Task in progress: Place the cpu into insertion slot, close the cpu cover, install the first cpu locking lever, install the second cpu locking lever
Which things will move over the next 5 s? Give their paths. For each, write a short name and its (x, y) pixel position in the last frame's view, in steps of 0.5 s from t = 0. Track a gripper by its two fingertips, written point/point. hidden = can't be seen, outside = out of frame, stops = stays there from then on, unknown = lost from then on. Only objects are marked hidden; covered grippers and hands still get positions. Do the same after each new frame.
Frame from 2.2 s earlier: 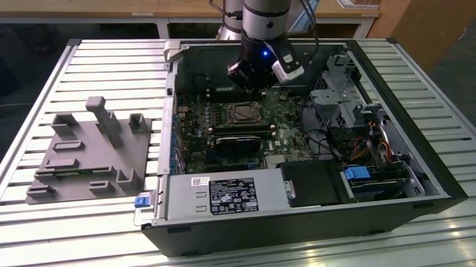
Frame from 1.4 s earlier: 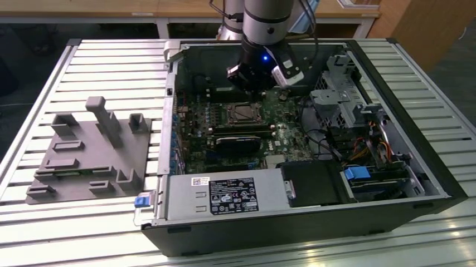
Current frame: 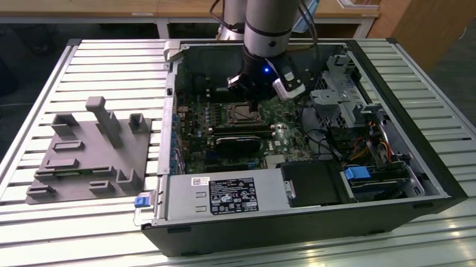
gripper: (253, 114)/(252, 114) (253, 116)/(252, 116) (253, 119)/(253, 119) (251, 120)/(250, 120) (245, 121)/(245, 121) (242, 122)/(241, 122) (240, 123)/(239, 123) (239, 125)/(238, 125) (238, 125)/(238, 125) (237, 126)/(236, 126) (235, 127)/(234, 127)

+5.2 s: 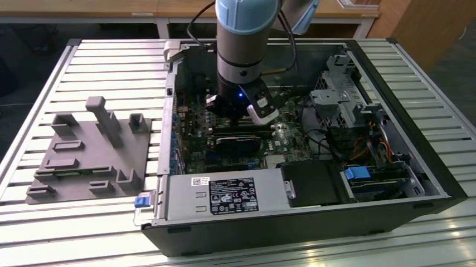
gripper: (234, 127)/(234, 128) (233, 129)/(232, 129) (232, 129)/(231, 129) (231, 129)/(230, 129) (230, 129)/(229, 129) (229, 128)/(228, 128) (227, 128)/(227, 128) (227, 127)/(226, 127) (227, 125)/(226, 125) stops

